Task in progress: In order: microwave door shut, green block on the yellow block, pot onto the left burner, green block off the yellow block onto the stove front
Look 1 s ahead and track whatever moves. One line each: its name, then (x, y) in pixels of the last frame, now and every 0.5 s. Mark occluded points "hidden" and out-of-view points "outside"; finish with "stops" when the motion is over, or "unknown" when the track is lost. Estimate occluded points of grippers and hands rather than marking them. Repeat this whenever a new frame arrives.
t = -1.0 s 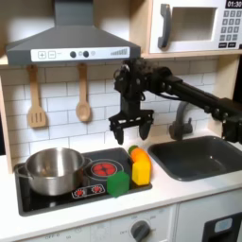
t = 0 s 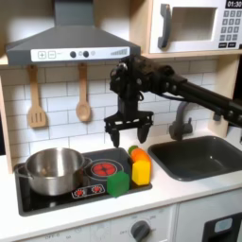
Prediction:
gripper: (128, 140) (138, 148) (144, 153)

